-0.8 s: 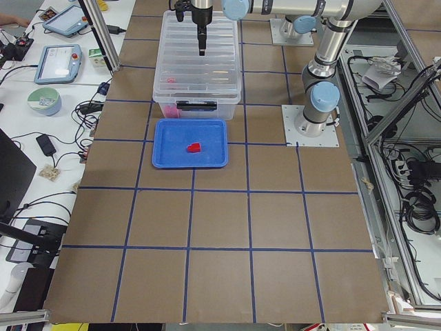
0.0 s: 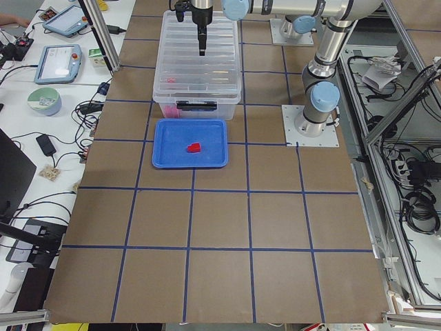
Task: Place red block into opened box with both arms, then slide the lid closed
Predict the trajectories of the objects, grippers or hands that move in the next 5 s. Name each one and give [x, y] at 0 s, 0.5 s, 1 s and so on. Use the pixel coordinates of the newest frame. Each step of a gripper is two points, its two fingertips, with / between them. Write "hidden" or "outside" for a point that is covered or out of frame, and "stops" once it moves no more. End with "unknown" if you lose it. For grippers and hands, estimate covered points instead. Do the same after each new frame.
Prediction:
red block: [194, 148] [194, 148] [194, 148] [194, 148] [194, 147] [192, 146] [190, 145] [190, 127] [190, 96] [193, 80] [201, 89]
clear ribbed plastic lid: [198, 53] [198, 51] [198, 49] [199, 41] [200, 28] [200, 25] [200, 21] stops
left gripper: [202, 55]/[202, 52] [198, 83]/[198, 79] [195, 112]/[195, 107] [193, 136]/[193, 130] [192, 154]/[192, 146] [192, 151]/[192, 145] [191, 149]/[191, 144] [192, 131]/[192, 126] [193, 100]/[193, 96] [197, 84]/[197, 80] [204, 92]/[204, 88]

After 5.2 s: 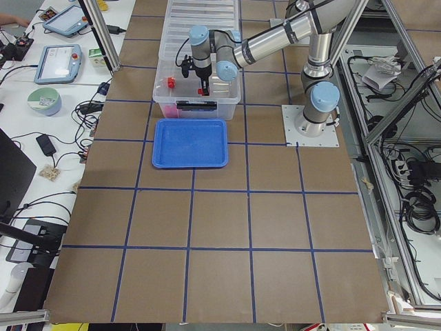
clear ribbed plastic lid: [201, 20] [201, 20] [201, 20] [201, 20] [201, 20] [200, 23] [200, 27] [200, 31] [199, 41] [199, 46] [199, 49]
left gripper: [206, 95]/[206, 91] [200, 87]/[200, 82] [196, 77]/[196, 73] [196, 66]/[196, 62] [196, 54]/[196, 51] [197, 52]/[197, 49] stops

